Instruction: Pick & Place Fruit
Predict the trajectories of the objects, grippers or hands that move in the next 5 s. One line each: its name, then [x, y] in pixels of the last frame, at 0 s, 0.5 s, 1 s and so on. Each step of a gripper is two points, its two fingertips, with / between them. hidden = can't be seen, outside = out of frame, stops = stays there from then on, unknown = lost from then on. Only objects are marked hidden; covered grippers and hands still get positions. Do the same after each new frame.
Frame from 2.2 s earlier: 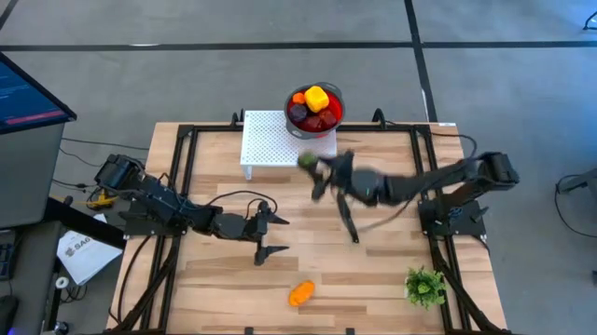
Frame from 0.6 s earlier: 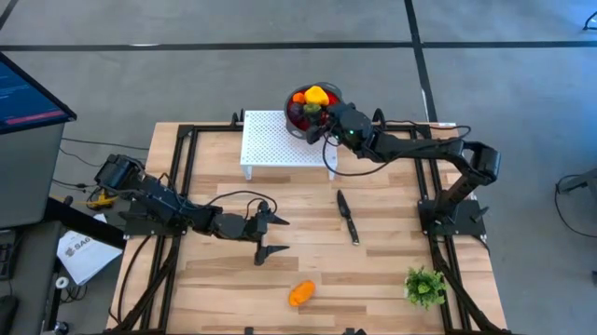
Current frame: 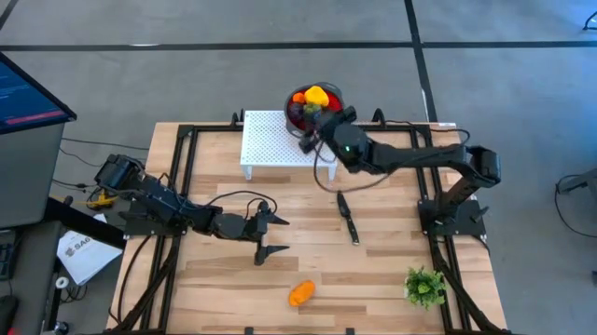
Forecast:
orange oval fruit: [301, 293] [301, 293] [301, 293] [301, 293] [300, 291] [315, 236] [334, 138] [340, 100] [335, 99] stops
robot's right gripper: [303, 117]/[319, 106] [308, 241]/[310, 220] [312, 300]/[309, 279] [310, 299]/[299, 276] [305, 297]/[300, 283] [316, 261]/[315, 246] [340, 126]/[352, 121] [336, 103]/[347, 102] [331, 105]/[342, 104] [328, 104]/[341, 103] [325, 102]/[341, 100]

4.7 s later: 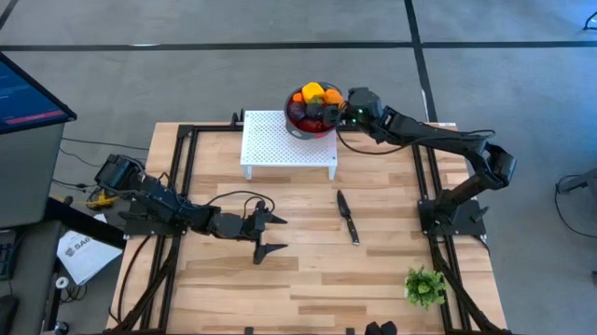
black knife: [348, 217] [348, 217] [348, 217] [348, 217] [348, 217] [348, 217] [348, 217] [346, 217] [341, 221] [321, 243] [305, 261]
robot's left gripper: [288, 223]/[288, 245] [288, 223]/[288, 245] [288, 223]/[288, 245] [288, 223]/[288, 245] [288, 223]/[288, 245] [288, 226]/[287, 247] [288, 220]/[289, 242] [288, 221]/[289, 242] [288, 221]/[289, 242] [279, 233]/[273, 259] [269, 240]/[261, 267]
robot's right gripper: [326, 104]/[342, 102] [325, 102]/[341, 100] [331, 102]/[346, 98] [331, 115]/[341, 111] [327, 112]/[336, 107] [333, 192]/[338, 185] [351, 231]/[358, 224] [347, 229]/[356, 220] [351, 231]/[354, 228] [331, 242]/[334, 238] [318, 247]/[318, 243]

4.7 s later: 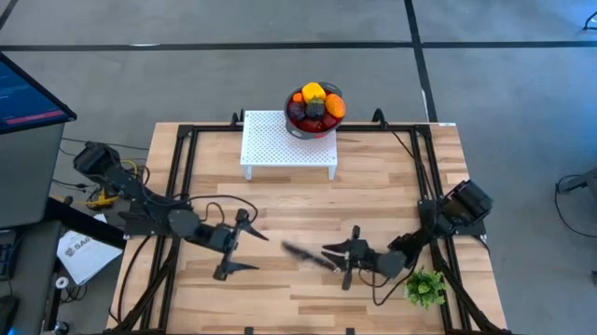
black knife: [309, 256] [302, 264] [295, 273] [295, 272] [295, 268] [303, 268] [317, 285] [305, 303] [300, 302] [299, 302] [289, 284]
robot's left gripper: [270, 239]/[261, 266] [269, 240]/[261, 266] [268, 235]/[262, 261] [267, 235]/[262, 261] [267, 235]/[262, 261] [267, 235]/[262, 261] [267, 242]/[258, 268] [293, 260]/[283, 287] [300, 273]/[289, 298] [302, 274]/[292, 299] [305, 274]/[294, 299]
robot's right gripper: [322, 250]/[323, 246] [316, 242]/[317, 239] [308, 274]/[307, 262] [313, 280]/[313, 263] [320, 270]/[320, 265] [320, 270]/[320, 265] [335, 283]/[332, 276] [316, 299]/[311, 293] [305, 294]/[300, 286] [306, 294]/[301, 287] [296, 277]/[292, 270]

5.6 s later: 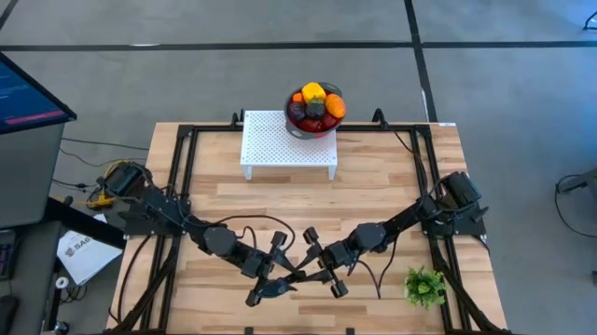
black knife: [285, 282] [281, 262] [276, 212] [274, 151] [271, 128] [270, 132] stops
robot's left gripper: [302, 281]/[296, 293] [302, 282]/[300, 287] [287, 231]/[288, 235] [267, 155]/[269, 157] [271, 134]/[273, 135] [271, 130]/[273, 130] [268, 127]/[270, 128] [267, 131]/[271, 132] [265, 129]/[272, 132] [263, 124]/[270, 128] [257, 162]/[258, 165]
robot's right gripper: [296, 279]/[292, 272] [292, 278]/[289, 271] [296, 271]/[294, 263] [297, 272]/[296, 264] [294, 264]/[293, 256] [294, 266]/[294, 258] [294, 266]/[294, 258] [294, 266]/[294, 259] [294, 266]/[294, 259] [294, 266]/[294, 258] [298, 270]/[297, 263]

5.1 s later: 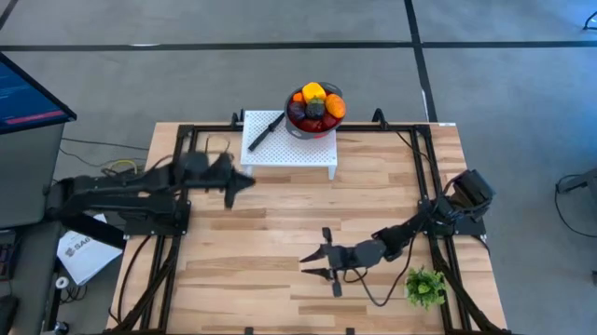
robot's left gripper: [255, 177]/[256, 179] [237, 203]/[237, 204] [229, 197]/[229, 198] [234, 194]/[234, 194] [237, 192]/[237, 192] stops
robot's right gripper: [301, 271]/[300, 263] [303, 261]/[303, 254] [303, 261]/[303, 254] [303, 261]/[303, 254] [301, 255]/[301, 248] [304, 262]/[303, 255] [302, 257]/[301, 250] [302, 257]/[301, 250] [302, 259]/[302, 251] [302, 257]/[301, 250] [299, 247]/[299, 240]

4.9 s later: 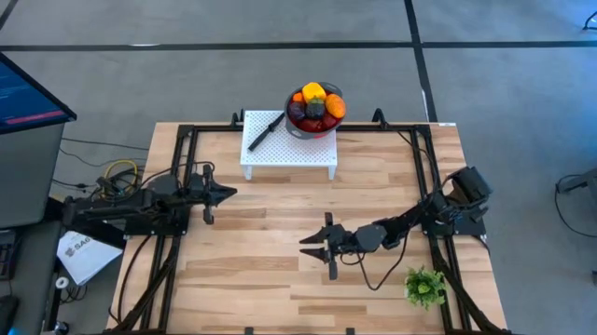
robot's right gripper: [300, 250]/[300, 243] [298, 231]/[298, 225] [312, 216]/[312, 209] [339, 170]/[340, 164] [361, 184]/[362, 178] [374, 190]/[374, 184] [374, 200]/[374, 193] stops

